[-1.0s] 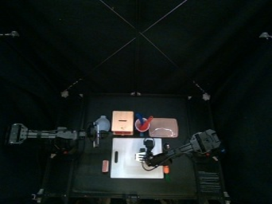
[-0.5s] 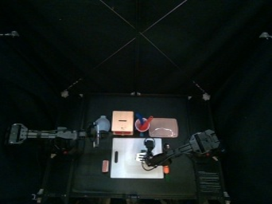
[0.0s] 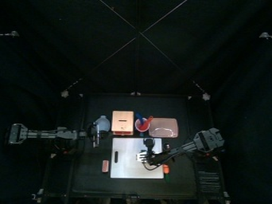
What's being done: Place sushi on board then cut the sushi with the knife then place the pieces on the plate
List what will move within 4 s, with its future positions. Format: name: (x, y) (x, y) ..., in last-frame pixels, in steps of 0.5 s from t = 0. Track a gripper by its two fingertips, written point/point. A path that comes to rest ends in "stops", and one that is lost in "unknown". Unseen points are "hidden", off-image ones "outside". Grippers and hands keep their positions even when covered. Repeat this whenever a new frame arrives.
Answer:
robot's right gripper: (140, 158)/(149, 158) (143, 144)/(152, 141) (149, 125)/(156, 120) (149, 118)/(155, 113) (149, 116)/(153, 111) (146, 119)/(150, 114) (146, 123)/(150, 118) stops

